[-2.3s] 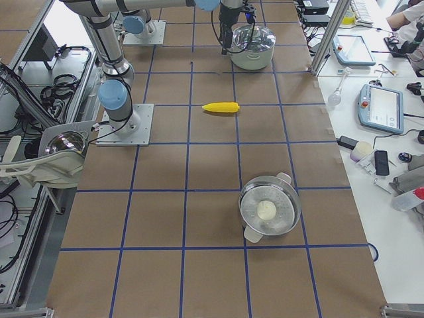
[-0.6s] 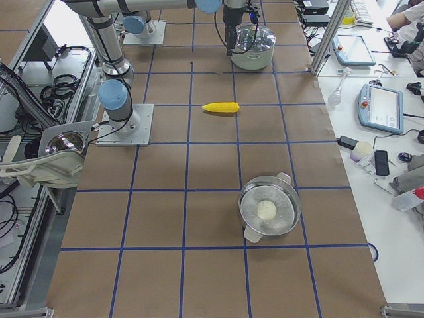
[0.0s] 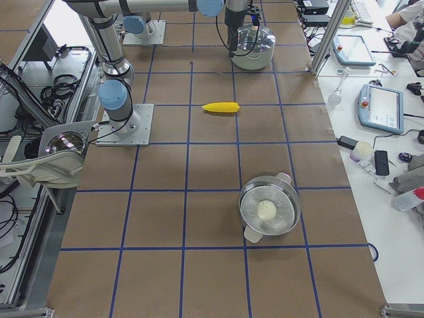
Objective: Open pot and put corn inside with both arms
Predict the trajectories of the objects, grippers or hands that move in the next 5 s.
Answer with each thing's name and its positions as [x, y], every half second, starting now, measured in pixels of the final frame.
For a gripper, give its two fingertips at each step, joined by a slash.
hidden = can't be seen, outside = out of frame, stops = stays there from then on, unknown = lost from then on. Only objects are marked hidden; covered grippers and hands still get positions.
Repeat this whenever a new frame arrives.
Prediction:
yellow corn cob: [221, 107] [221, 107] [221, 107] [221, 107] [221, 107] [221, 107] [221, 107] [221, 107] [221, 107] [232, 98] [244, 86]
robot's left gripper: outside outside outside outside outside outside [249, 1]/[252, 9] [259, 20]/[262, 29] [257, 26]/[260, 35] [256, 29]/[258, 37] [256, 30]/[257, 34]
robot's right gripper: [230, 45]/[231, 57] [228, 46]/[229, 58] [226, 44]/[227, 56] [230, 50]/[231, 62] [232, 67]/[233, 79] [227, 87]/[226, 99] [224, 97]/[223, 109] [223, 100]/[222, 112] [225, 103]/[224, 114] [230, 105]/[230, 111] [248, 86]/[248, 92]

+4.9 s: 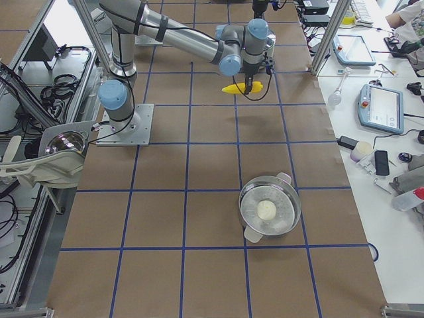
yellow corn cob: [243, 88] [248, 70] [254, 52] [257, 39] [257, 42] [255, 46] stops
glass pot lid: [254, 36] hidden hidden hidden hidden hidden [225, 22] stops
robot's left gripper: [256, 30]/[257, 35] [257, 24]/[258, 29] [257, 4]/[258, 9] outside outside/[236, 1] [232, 7]/[233, 12] [233, 12]/[234, 16] [233, 16]/[233, 20] [233, 12]/[234, 19] outside/[236, 5] outside
robot's right gripper: [246, 88]/[246, 95] [254, 69]/[254, 74] [257, 53]/[257, 57] [260, 39]/[260, 43] [264, 35]/[264, 40] [260, 31]/[260, 42] [257, 26]/[258, 38] [254, 23]/[255, 35] [249, 31]/[250, 44] [238, 42]/[240, 54] [231, 41]/[233, 53]

